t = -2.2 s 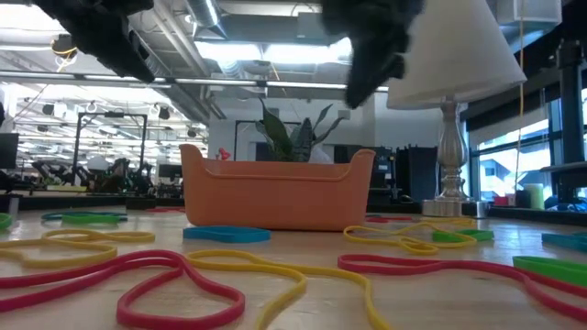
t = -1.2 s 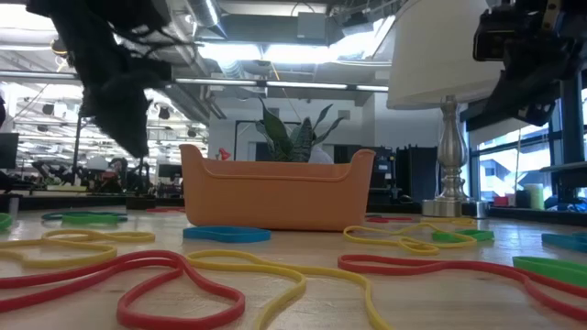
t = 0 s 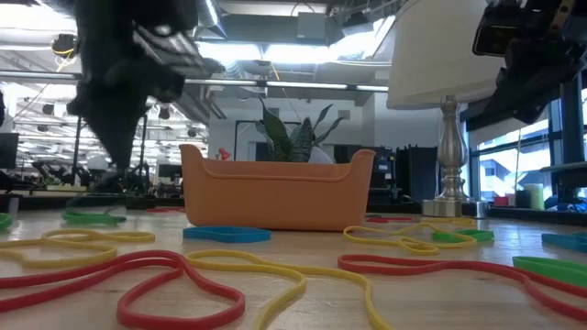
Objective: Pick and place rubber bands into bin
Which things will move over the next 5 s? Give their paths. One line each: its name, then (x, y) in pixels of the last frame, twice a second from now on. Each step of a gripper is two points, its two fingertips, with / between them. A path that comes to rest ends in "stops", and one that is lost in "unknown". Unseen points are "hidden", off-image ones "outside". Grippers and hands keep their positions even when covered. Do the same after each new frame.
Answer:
thin dark teal rubber band: (101, 200) (160, 156) (219, 111) (246, 122) (257, 163) (268, 184) hidden hidden hidden hidden hidden
robot's left gripper: (124, 167)/(124, 167) (196, 72)/(196, 72) (242, 23)/(243, 23) (250, 82)/(250, 82) (246, 151)/(247, 151) (271, 196)/(271, 196) (269, 191)/(277, 191) (249, 121)/(255, 117) (202, 100)/(202, 100) (149, 122)/(149, 122) (148, 115)/(148, 115)
robot's right gripper: (488, 113)/(487, 115) (490, 115)/(489, 117) (490, 116)/(489, 117) (490, 115)/(489, 117) (489, 114)/(488, 116) (489, 114)/(488, 116) (489, 114)/(488, 116) (486, 110)/(485, 112) (443, 76)/(443, 76) (418, 125)/(419, 126) (423, 223)/(433, 224)

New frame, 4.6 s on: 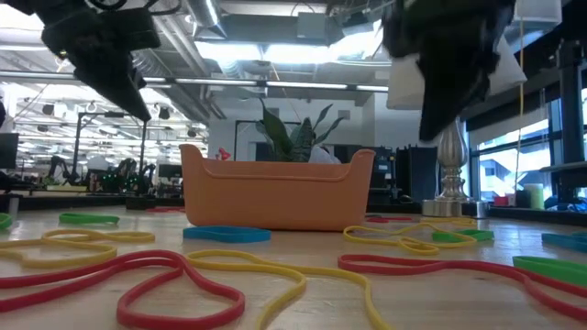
thin yellow rubber band: (409, 238) (409, 238) (408, 239) (367, 185) (326, 130) (309, 130) (310, 165) hidden hidden hidden hidden
robot's left gripper: (147, 121)/(147, 121) (147, 115)/(147, 114) (145, 114)/(145, 113) (146, 114)/(146, 114) (146, 114)/(146, 114) (146, 113)/(146, 113) (146, 113)/(146, 113) (146, 113)/(146, 113) (148, 112)/(147, 111) (171, 93)/(171, 93) (125, 155)/(122, 155)
robot's right gripper: (421, 148)/(423, 149) (414, 226)/(426, 228) (426, 242)/(430, 242) (409, 124)/(410, 124) (323, 19)/(324, 19) (301, 109)/(301, 109) (302, 165)/(305, 165) (311, 166)/(317, 168) (361, 120)/(362, 123) (473, 129)/(473, 134) (488, 145)/(486, 150)

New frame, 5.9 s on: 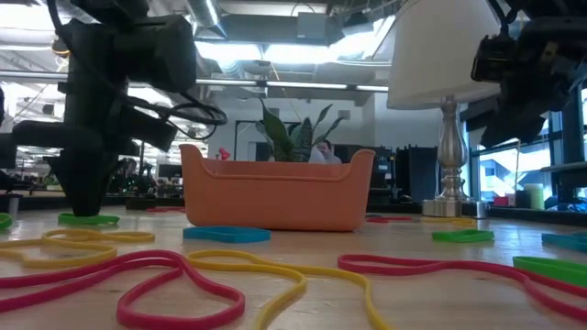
wide light green rubber band: (88, 219) (127, 167) (212, 117) (249, 140) hidden hidden hidden hidden hidden hidden hidden
robot's left gripper: (85, 227)/(80, 230) (113, 161)/(113, 161) (215, 90)/(215, 90) (242, 162)/(242, 162) (237, 200)/(236, 200) (232, 170)/(230, 170) (199, 108)/(199, 108) (97, 126)/(97, 126) (42, 155)/(42, 155) (32, 161)/(32, 161) (37, 162)/(37, 161)
robot's right gripper: (484, 140)/(482, 145) (482, 139)/(481, 144) (481, 138)/(479, 143) (479, 137)/(478, 142) (474, 131)/(473, 136) (472, 128)/(471, 134) (467, 117)/(467, 118) (548, 82)/(548, 83) outside outside outside

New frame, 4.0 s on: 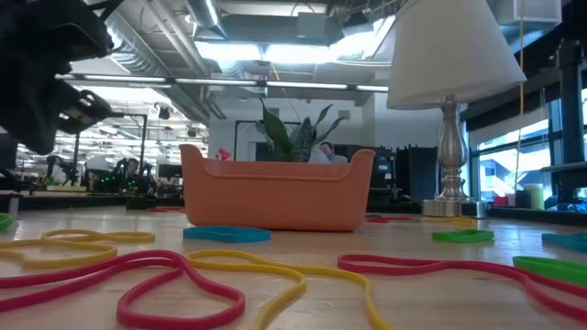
thin dark green rubber band: hidden hidden hidden hidden (349, 94) (296, 148) hidden hidden hidden hidden hidden
robot's left gripper: (42, 155)/(42, 155) (32, 161)/(32, 161) (37, 162)/(37, 161) (72, 157)/(71, 157) (78, 157)/(77, 157) (85, 156)/(85, 156) (93, 155)/(92, 155) (87, 156)/(87, 156) (79, 122)/(79, 121) (54, 75)/(53, 75) outside
robot's right gripper: outside outside outside (514, 6)/(514, 6) (318, 23)/(318, 24) (295, 123)/(295, 123) (292, 162)/(293, 164) (292, 155)/(298, 160) (349, 68)/(350, 70) (495, 56)/(495, 57) outside

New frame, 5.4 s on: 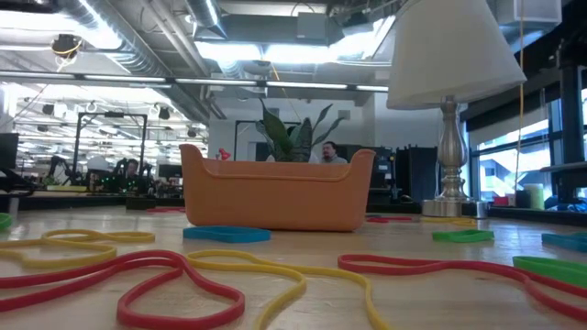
thin red rubber band: hidden hidden hidden hidden (178, 103) (259, 126) (238, 147) (232, 161) (241, 174) hidden hidden
robot's left gripper: outside outside outside outside (212, 22)/(212, 22) (260, 73)/(260, 73) (234, 94)/(234, 94) (230, 122)/(230, 122) (229, 154)/(229, 154) (226, 158)/(232, 159) (228, 138)/(236, 137)

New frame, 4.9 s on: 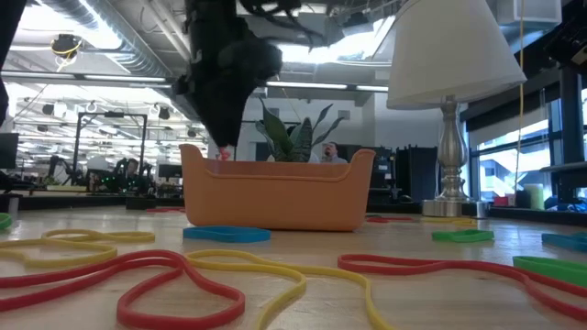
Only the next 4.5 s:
robot's left gripper: (224, 149)/(232, 149) (227, 80)/(229, 79) (213, 59)/(213, 59) (248, 57)/(248, 57) (248, 56)/(248, 56) (283, 14)/(283, 13) outside (218, 54)/(217, 54) (123, 69)/(123, 69) (86, 97)/(85, 97)
robot's right gripper: outside outside outside (503, 74)/(502, 76) outside outside outside outside outside outside

